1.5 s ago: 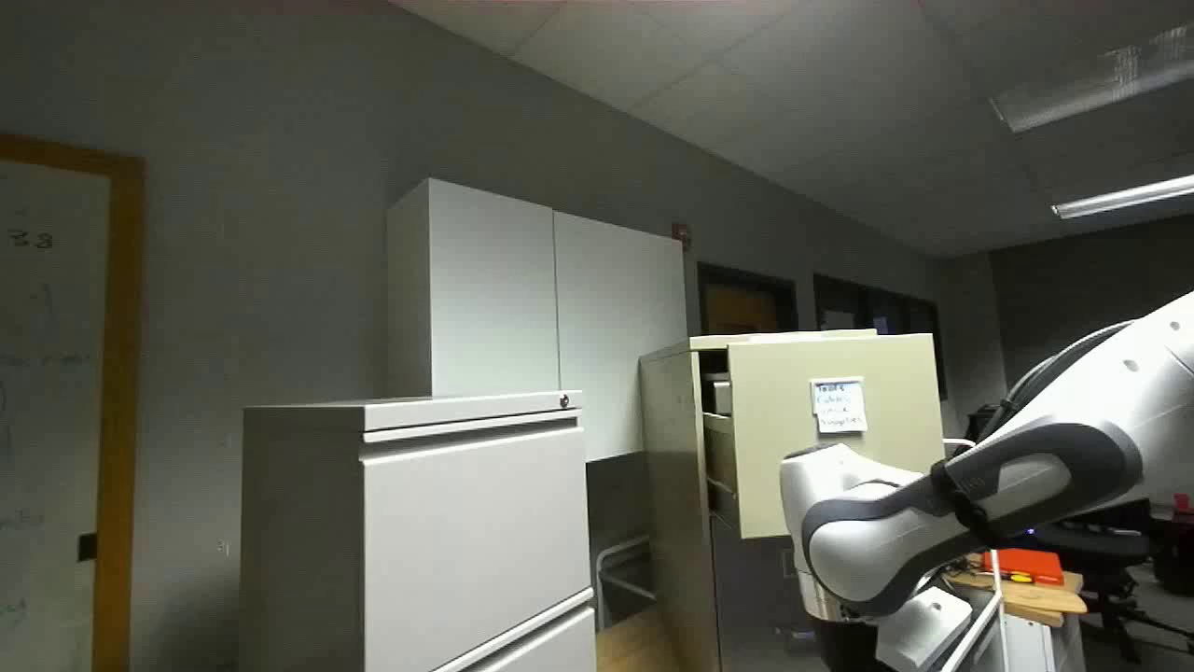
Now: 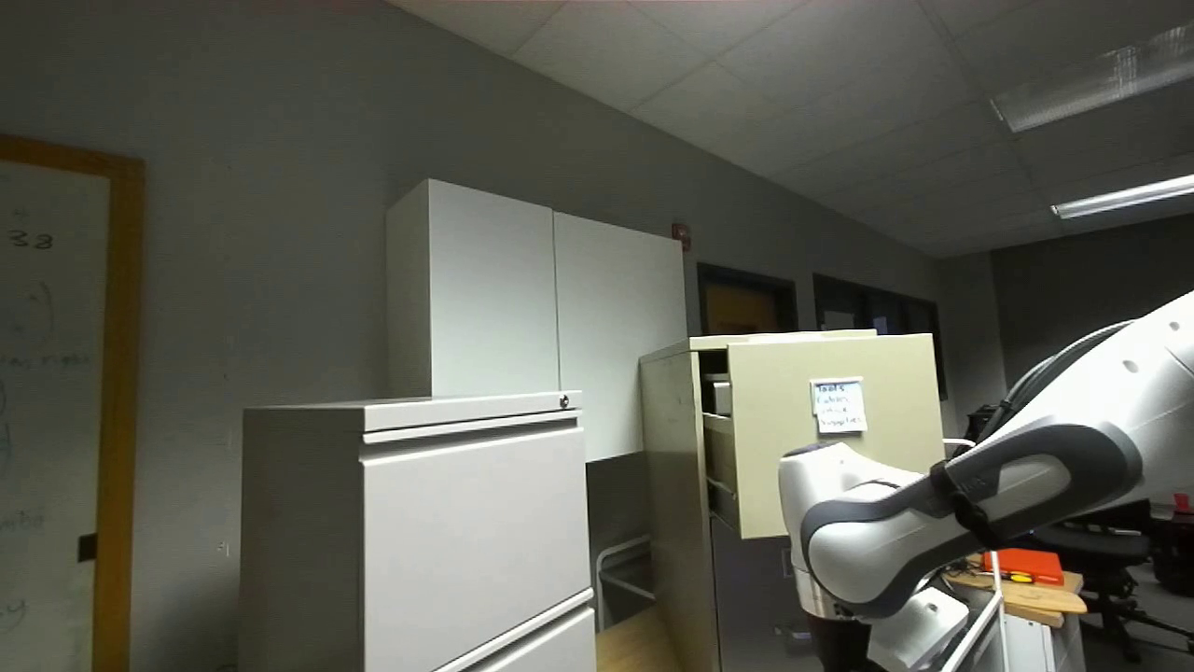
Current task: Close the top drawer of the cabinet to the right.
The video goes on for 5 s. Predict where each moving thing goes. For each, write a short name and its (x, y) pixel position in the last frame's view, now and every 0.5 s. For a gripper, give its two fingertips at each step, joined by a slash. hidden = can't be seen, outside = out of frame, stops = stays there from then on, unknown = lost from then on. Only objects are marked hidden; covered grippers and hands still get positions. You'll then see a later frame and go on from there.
beige filing cabinet drawer with label: (826, 435) (826, 435) (826, 435) (826, 435) (826, 435) (826, 435) (826, 435) (825, 435) (818, 434) (809, 433) (799, 433)
gripper: outside outside outside (815, 641)/(802, 653) (806, 577)/(802, 580) (801, 517)/(797, 519) (765, 461)/(761, 462) (764, 443)/(759, 445) (755, 441)/(751, 443) (747, 441)/(743, 443) (737, 450)/(734, 452)

